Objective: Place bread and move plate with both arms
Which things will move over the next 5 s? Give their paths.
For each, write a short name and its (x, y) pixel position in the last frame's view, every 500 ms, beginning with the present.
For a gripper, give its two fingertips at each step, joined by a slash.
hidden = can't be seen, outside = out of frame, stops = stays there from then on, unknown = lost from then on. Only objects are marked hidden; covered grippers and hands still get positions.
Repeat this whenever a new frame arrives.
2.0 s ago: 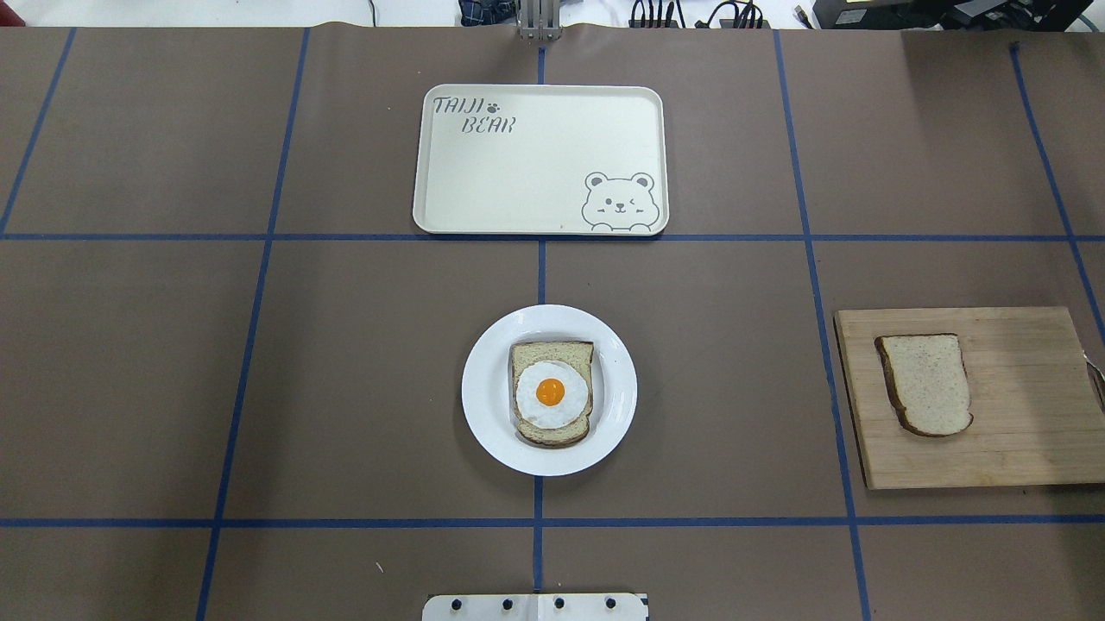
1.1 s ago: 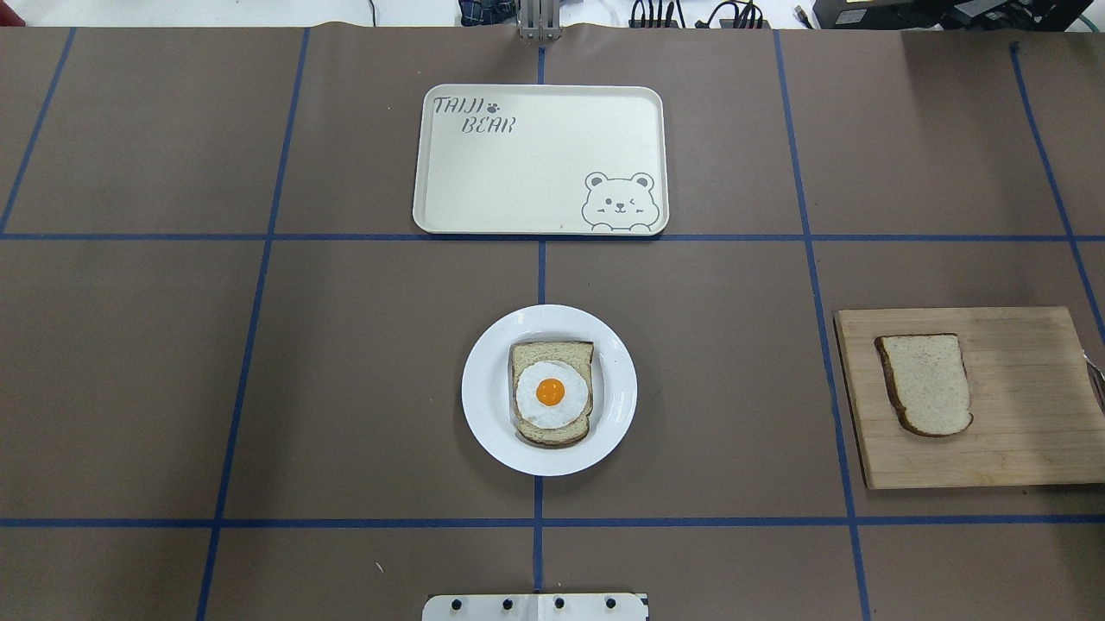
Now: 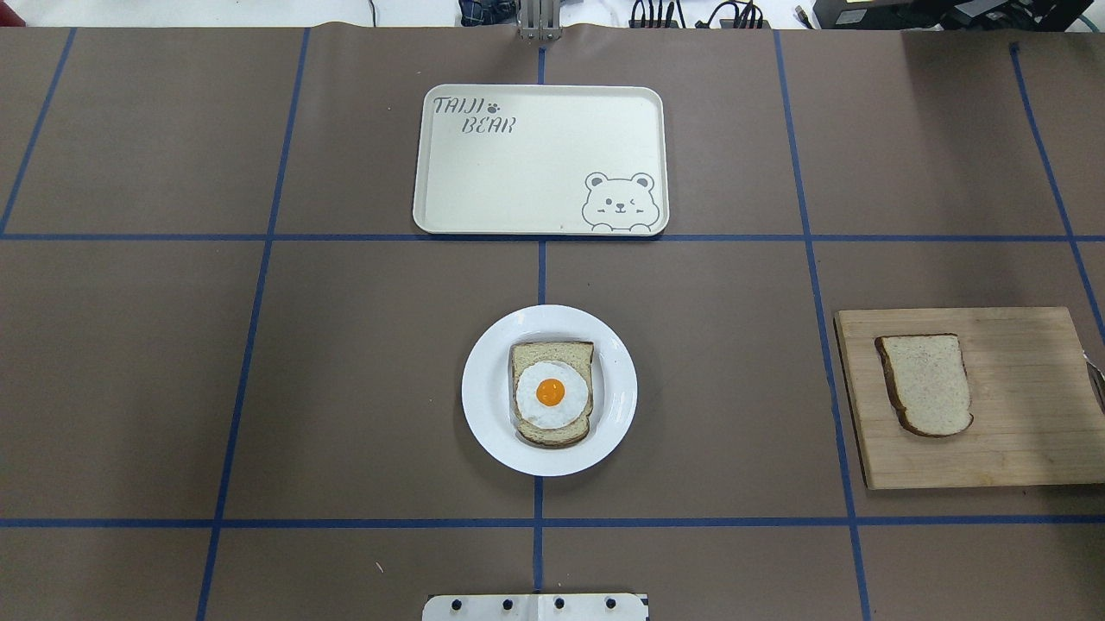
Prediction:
plain bread slice: (925, 383) (925, 383) (925, 383) (925, 383) (925, 383) (925, 383) (927, 382) (944, 375) (960, 367) (917, 333) (797, 303)
robot's right gripper: outside (1065, 259)/outside (992, 308)/(1049, 314) (950, 332)/(998, 338) (935, 351)/(975, 354) (938, 359)/(969, 360) (948, 361)/(951, 361) (953, 363)/(955, 363) (988, 346)/(990, 346) (967, 303)/(968, 303) (826, 267)/(828, 268)

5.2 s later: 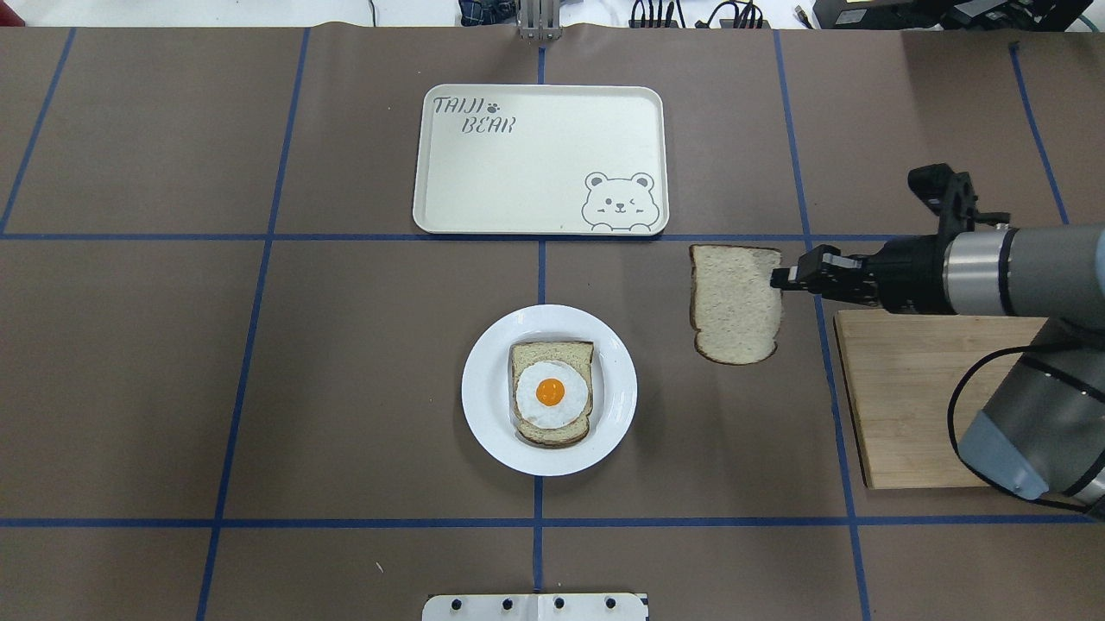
plain bread slice: (735, 302) (608, 342) (553, 379) (545, 394) (541, 392) stops
robot's left gripper: outside outside outside outside outside outside outside (51, 173)/(97, 175) (219, 252)/(264, 239) (351, 351)/(394, 339) (425, 401)/(462, 387)
robot's right gripper: (765, 279)/(767, 280) (641, 322)/(643, 323) (580, 363)/(582, 363) (575, 368)/(577, 368) (565, 338)/(592, 342) (613, 238)/(671, 257) (803, 144)/(866, 156) (1033, 179)/(1102, 167) outside outside outside

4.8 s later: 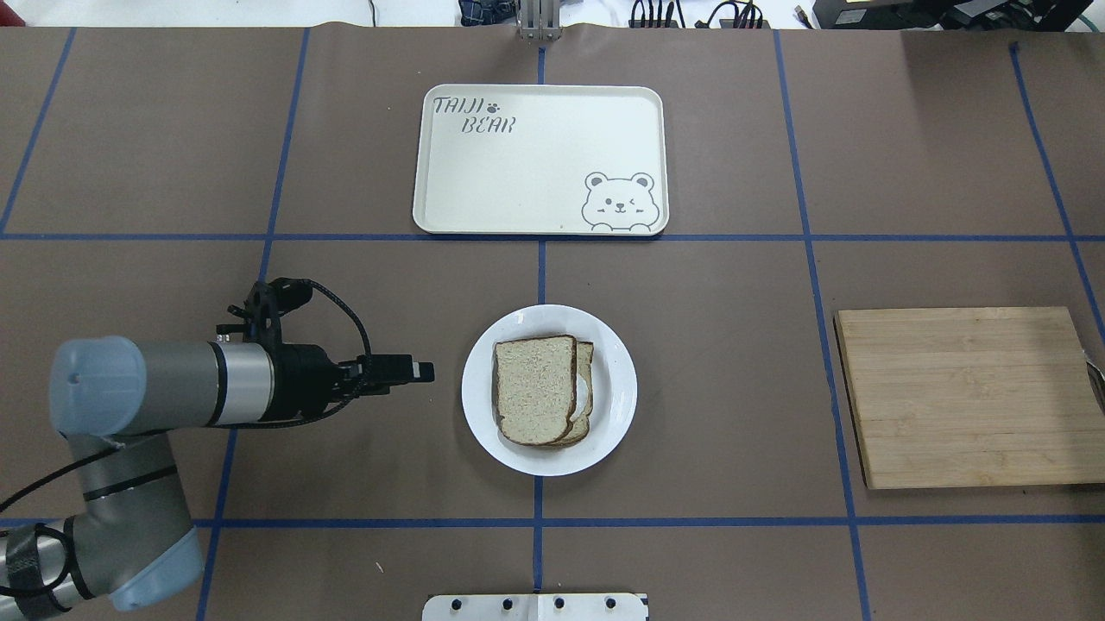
plain bread slice: (535, 390) (535, 390) (535, 390) (535, 390) (538, 390) (546, 390) (555, 364) (563, 325) (571, 286) (564, 212) (551, 155)
white round plate: (549, 390) (549, 390) (549, 390) (549, 390) (552, 390) (560, 391) (568, 365) (575, 325) (582, 286) (573, 212) (557, 155)
bread slice with fried egg: (552, 393) (552, 393) (552, 393) (552, 393) (555, 393) (562, 393) (570, 366) (578, 326) (585, 286) (575, 214) (559, 159)
robot's left gripper: (393, 385)/(435, 372) (448, 404)/(474, 394) (455, 403)/(477, 395) (464, 401)/(483, 394) (473, 399)/(490, 393) (485, 401)/(499, 395) (502, 404)/(504, 403) (517, 395)/(518, 394) (527, 342)/(528, 340) (524, 248)/(525, 246) (519, 186)/(520, 184)

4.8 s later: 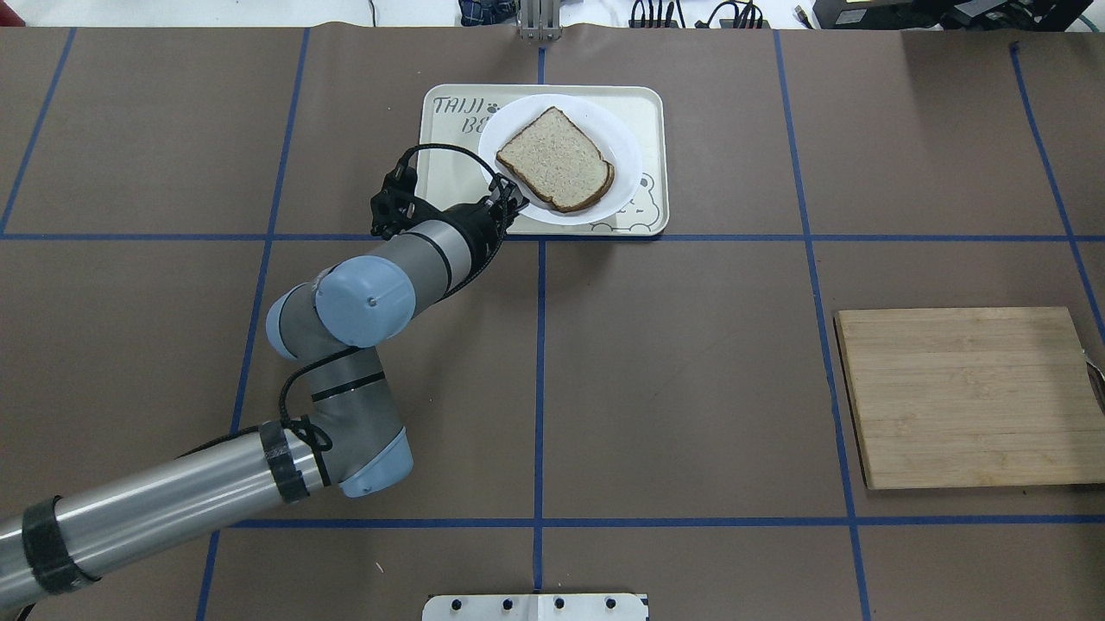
robot's left gripper: (520, 203)/(521, 201) (517, 184)/(519, 182) (513, 189)/(515, 185) (503, 206)/(527, 162) (496, 232)/(529, 185) (449, 269)/(507, 253) (312, 286)/(372, 309) (125, 229)/(182, 271) outside outside outside

